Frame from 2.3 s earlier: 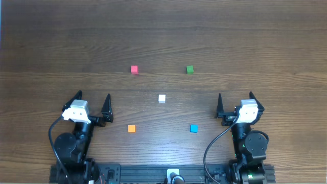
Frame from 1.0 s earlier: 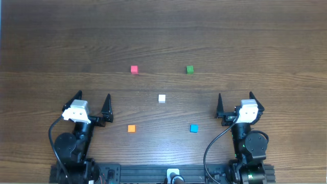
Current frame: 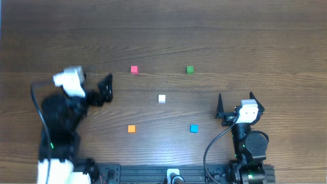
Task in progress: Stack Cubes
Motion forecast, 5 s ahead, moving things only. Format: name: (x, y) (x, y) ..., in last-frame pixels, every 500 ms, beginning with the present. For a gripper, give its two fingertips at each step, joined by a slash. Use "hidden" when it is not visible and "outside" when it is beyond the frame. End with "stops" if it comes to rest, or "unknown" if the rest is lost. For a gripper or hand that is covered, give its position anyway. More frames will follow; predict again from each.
robot's left gripper: (86, 76)/(110, 78) (106, 51)/(128, 47) (124, 63)/(146, 61) (124, 68)/(142, 67) (128, 68)/(144, 68) (130, 70)/(142, 70) (133, 70)/(139, 70) (136, 68)/(141, 68) (167, 84)/(172, 84) (162, 94)/(168, 94) (161, 96)/(166, 95)

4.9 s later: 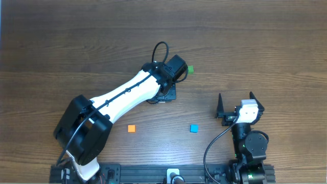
robot's left gripper: (160, 96)/(166, 96) (161, 95)/(167, 95) (160, 97)/(165, 97) (160, 96)/(165, 95) (160, 96)/(165, 96) (154, 97)/(171, 96) (148, 94)/(172, 91) (121, 122)/(146, 119) (122, 131)/(142, 127) (123, 130)/(140, 127) (127, 128)/(137, 127)

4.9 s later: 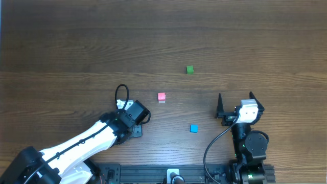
robot's left gripper: (126, 128)/(137, 127) (129, 128)/(135, 127) (143, 103)/(149, 102) (157, 91)/(163, 90) (160, 93)/(165, 93) (160, 94)/(166, 94) (160, 94)/(166, 94) (160, 95)/(165, 95) (157, 95)/(168, 95) (151, 94)/(175, 93) (100, 48)/(125, 35)

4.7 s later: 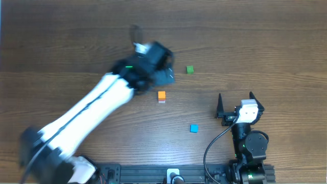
robot's left gripper: (144, 78)/(169, 73) (74, 41)/(99, 28) (57, 71)/(85, 65) (67, 86)/(95, 86) (75, 92)/(102, 93) stops
robot's right gripper: (221, 95)/(249, 93) (221, 95)/(249, 93) (221, 95)/(249, 93) (221, 95)/(249, 93) (221, 95)/(249, 93) (221, 95)/(249, 93) (222, 93)/(251, 91) (222, 90)/(251, 86) (222, 61)/(255, 56) (183, 44)/(209, 36) (175, 59)/(198, 58)

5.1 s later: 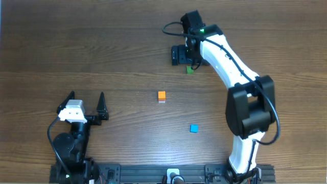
robot's right gripper: (175, 61)/(198, 61) (179, 68)/(200, 68) (184, 70)/(196, 69) (186, 70)/(194, 69) (188, 70)/(191, 70) (181, 69)/(184, 68) (161, 80)/(165, 80) (158, 89)/(162, 89) stops

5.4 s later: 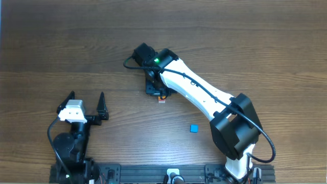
robot's right gripper: (159, 92)/(163, 92) (160, 92)/(164, 92) (151, 94)/(175, 93) (155, 101)/(181, 98) (178, 126)/(203, 126) (182, 129)/(204, 131) (185, 128)/(199, 129) (188, 128)/(197, 128) (189, 127)/(194, 127) (187, 121)/(191, 122) (169, 86)/(173, 86)

